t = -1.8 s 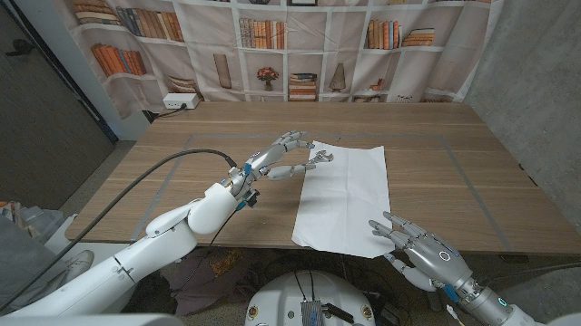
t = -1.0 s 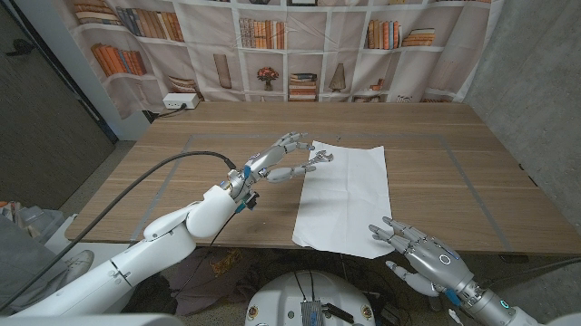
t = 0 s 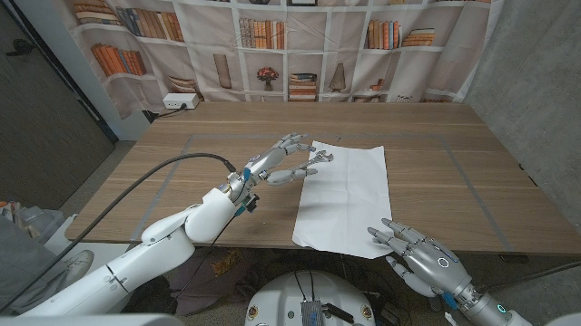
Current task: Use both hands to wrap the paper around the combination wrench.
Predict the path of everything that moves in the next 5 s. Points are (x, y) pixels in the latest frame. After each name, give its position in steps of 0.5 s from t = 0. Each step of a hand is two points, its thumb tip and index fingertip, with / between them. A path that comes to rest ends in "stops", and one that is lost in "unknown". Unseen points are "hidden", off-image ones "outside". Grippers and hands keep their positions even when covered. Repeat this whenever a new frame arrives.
white paper sheet: (344, 198) (344, 198) (344, 198) (344, 198) (344, 198) (343, 197) (344, 194) (345, 190) (347, 182) (350, 175) (350, 172)
left robot hand: (317, 171)/(315, 149) (315, 172)/(313, 150) (313, 173)/(311, 151) (313, 171)/(311, 149) (313, 171)/(311, 150) (312, 171)/(310, 150) (312, 169)/(309, 149) (312, 167)/(308, 147) (312, 165)/(310, 146) (314, 161)/(311, 144) (311, 156)/(308, 140)
right robot hand: (387, 257)/(368, 229) (383, 260)/(365, 231) (383, 258)/(364, 231) (386, 255)/(365, 230) (383, 251)/(366, 228) (382, 245)/(368, 224) (385, 232)/(373, 209) (387, 219)/(379, 194) (387, 203)/(383, 177) (389, 183)/(388, 158) (388, 167)/(387, 142)

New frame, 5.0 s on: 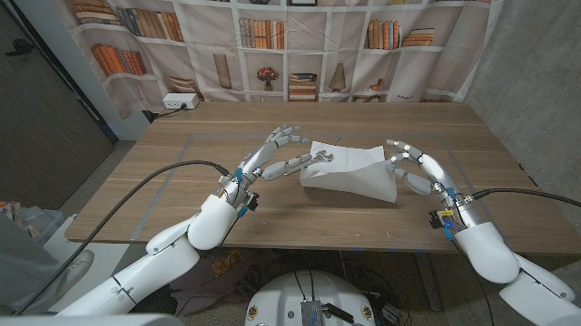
white paper sheet: (350, 172) (351, 169) (351, 165) (352, 160) stops
left robot hand: (311, 156)/(308, 140) (312, 153)/(308, 136) (313, 151)/(309, 133) (315, 151)/(309, 134) (321, 156)/(317, 138) (331, 161)/(328, 143) (341, 162)/(339, 145) (350, 162)/(349, 144) (353, 162)/(353, 145) (349, 164)/(349, 150) (342, 166)/(342, 155)
right robot hand: (388, 167)/(387, 142) (386, 158)/(386, 134) (385, 149)/(385, 126) (389, 143)/(390, 122) (388, 143)/(390, 123) (387, 141)/(390, 121) (390, 140)/(394, 119) (395, 138)/(401, 117) (399, 135)/(405, 114) (404, 130)/(411, 109) (410, 129)/(418, 108)

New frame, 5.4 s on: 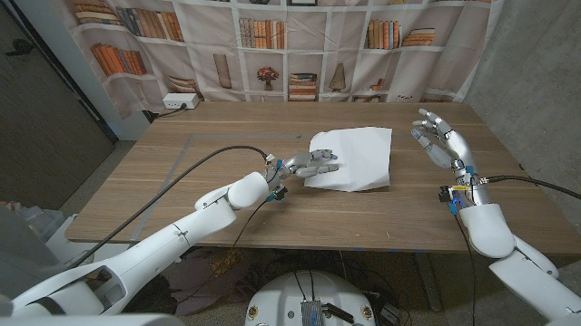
right robot hand: (413, 131)/(419, 110) (405, 144)/(408, 129) (397, 156)/(396, 147) (393, 162)/(390, 156) (385, 168)/(378, 164) (376, 175)/(365, 170) (372, 177)/(360, 172) (372, 177)/(362, 170) (369, 181)/(360, 175) (365, 184)/(358, 179) (364, 185)/(355, 180)

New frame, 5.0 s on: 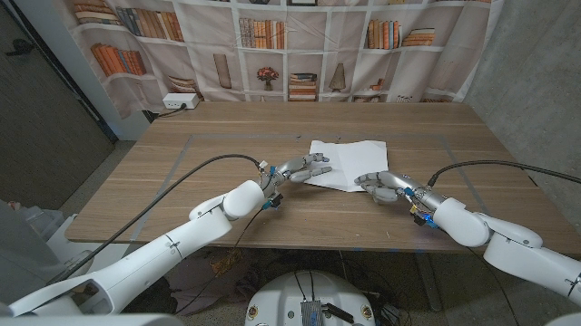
right robot hand: (364, 185)/(355, 180) (364, 186)/(355, 181) (366, 185)/(357, 179) (370, 182)/(360, 177) (376, 177)/(365, 172) (382, 174)/(370, 168) (380, 177)/(369, 171) (376, 181)/(367, 176) (373, 183)/(366, 179) stops

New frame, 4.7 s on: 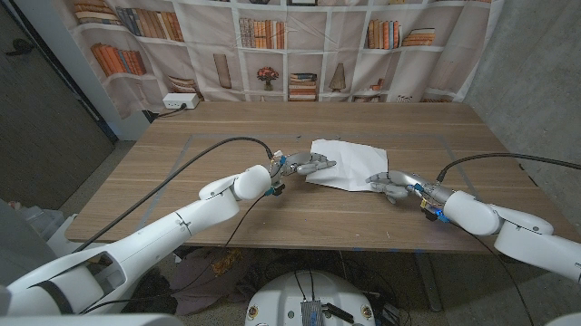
right robot hand: (372, 185)/(366, 181) (371, 186)/(365, 182) (379, 181)/(372, 177) (388, 175)/(381, 170) (396, 178)/(388, 172) (400, 190)/(397, 181) (401, 199)/(399, 189) (398, 206)/(398, 195) (396, 213)/(396, 202) (393, 205)/(393, 194) (392, 202)/(393, 191)

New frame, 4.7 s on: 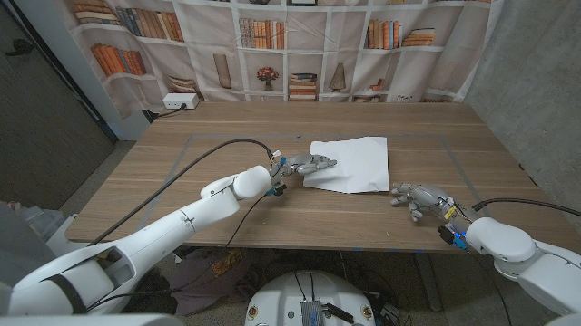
white paper sheet: (348, 165) (347, 164) (346, 164) (345, 164) (345, 163) (345, 163) (346, 162) (346, 161) (342, 161) (338, 160) (333, 159)
right robot hand: (391, 202)/(392, 191) (393, 202)/(393, 191) (394, 201)/(395, 190) (393, 201)/(395, 190) (385, 199)/(390, 187) (378, 197)/(384, 183) (373, 193)/(379, 180) (369, 188)/(375, 178) (363, 182)/(368, 174) (358, 177)/(360, 170) (351, 175)/(352, 168)

